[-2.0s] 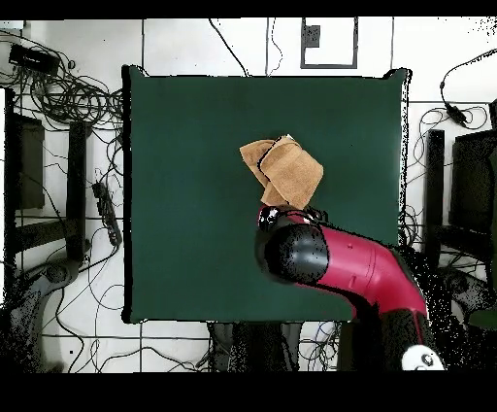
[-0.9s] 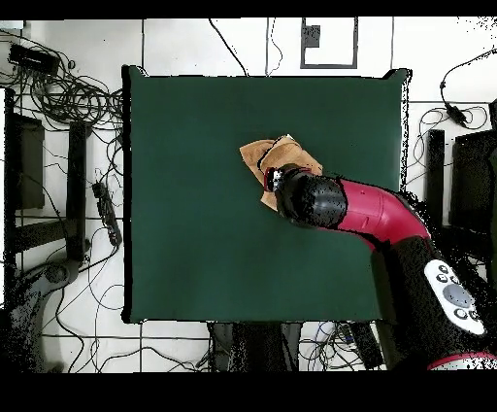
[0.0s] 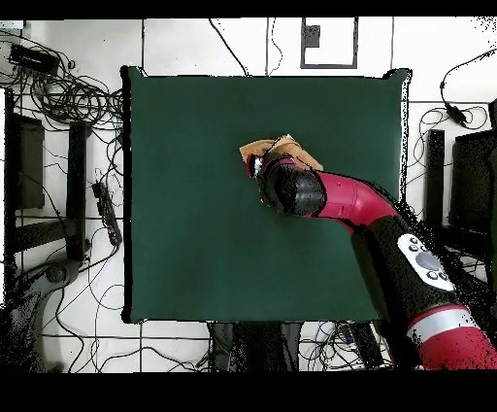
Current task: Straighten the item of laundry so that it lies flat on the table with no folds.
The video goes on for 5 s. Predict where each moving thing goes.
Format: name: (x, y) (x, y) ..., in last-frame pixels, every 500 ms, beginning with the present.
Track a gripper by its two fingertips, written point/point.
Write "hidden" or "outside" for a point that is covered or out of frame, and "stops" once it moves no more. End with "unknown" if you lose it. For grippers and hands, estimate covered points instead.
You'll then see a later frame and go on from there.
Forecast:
tan towel: (284, 171) (284, 171) (284, 171) (284, 171) (284, 171) (284, 171) (284, 170) (282, 169) (283, 169) (292, 167) (298, 166)
robot gripper: (259, 167)/(276, 155) (259, 169)/(275, 157) (260, 167)/(273, 158) (263, 164)/(269, 159) (264, 161)/(268, 159) (265, 160)/(268, 157) (267, 152)/(271, 150) (269, 146)/(272, 144) (274, 143)/(277, 141) (295, 144)/(298, 142) (312, 150)/(315, 147)

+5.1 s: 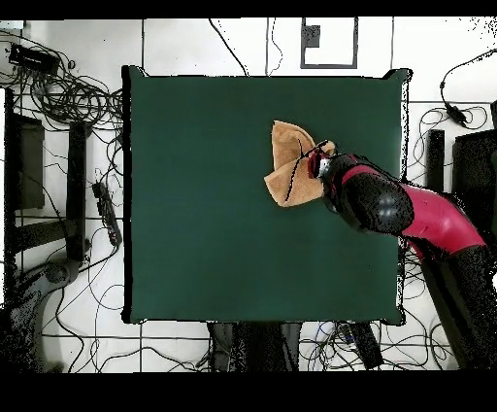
tan towel: (299, 166) (299, 166) (301, 166) (305, 168) (312, 177) (322, 194) (334, 204) (334, 199) stops
robot gripper: (315, 151)/(318, 148) (317, 157)/(320, 154) (324, 166)/(328, 163) (334, 183)/(337, 179) (344, 209)/(347, 206) (356, 233)/(359, 230) (376, 249)/(379, 246) (381, 250)/(384, 247) (379, 251)/(382, 247) (377, 256)/(381, 253) (368, 263)/(371, 261)

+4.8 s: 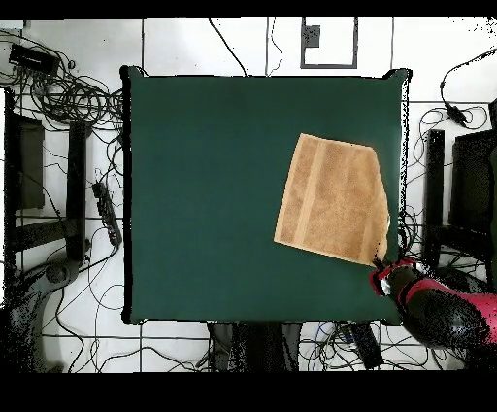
tan towel: (334, 201) (328, 200) (321, 204) (312, 218) (309, 223) (310, 227) (314, 232) (325, 238) (336, 242) (342, 243) (346, 245)
robot gripper: (374, 261)/(377, 259) (354, 268)/(357, 266) (335, 277)/(339, 275) (312, 292)/(316, 291) (312, 298)/(316, 298) (333, 302)/(337, 301) (357, 303)/(361, 302) (380, 300)/(384, 298) (401, 292)/(405, 290) (415, 285)/(418, 282) (420, 280)/(424, 277)

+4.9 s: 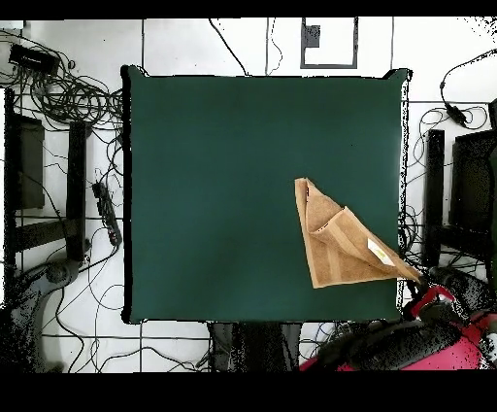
tan towel: (346, 244) (347, 245) (353, 249) (371, 265) (382, 274) (381, 274) (381, 274) (379, 274) (376, 274) (374, 278) (374, 282)
robot gripper: (419, 279)/(423, 277) (421, 281)/(425, 279) (426, 286)/(429, 284) (443, 311)/(446, 309) (442, 325)/(454, 322) (423, 321)/(446, 319) (415, 316)/(439, 316) (411, 319)/(434, 321) (399, 325)/(422, 328) (391, 335)/(414, 338) (391, 342)/(414, 345)

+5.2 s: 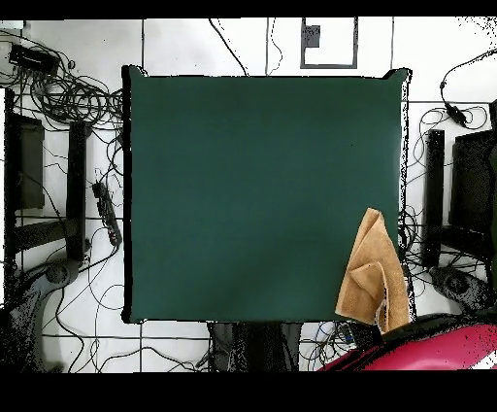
tan towel: (374, 283) (377, 285) (379, 290) (384, 303) (387, 312) (387, 315) (385, 313) (383, 306) stops
robot gripper: (392, 344)/(415, 346) (397, 346)/(420, 348) (401, 351)/(424, 353) (408, 364)/(431, 365) outside outside outside outside outside outside outside

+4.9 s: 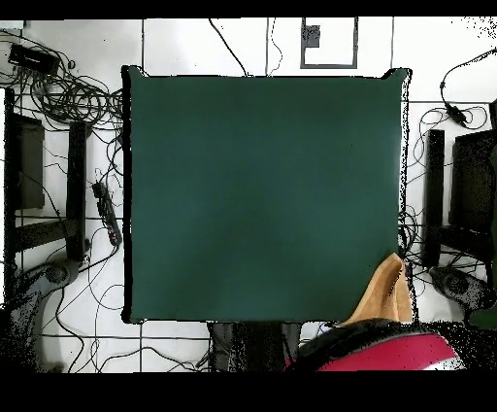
robot gripper: outside (370, 346)/(393, 341) (363, 334)/(385, 326) (358, 318)/(380, 308) (357, 307)/(378, 295) (358, 296)/(378, 284) (359, 285)/(379, 272) (358, 278)/(378, 265) (353, 272)/(372, 260) (344, 268)/(363, 256) (332, 264)/(351, 251)

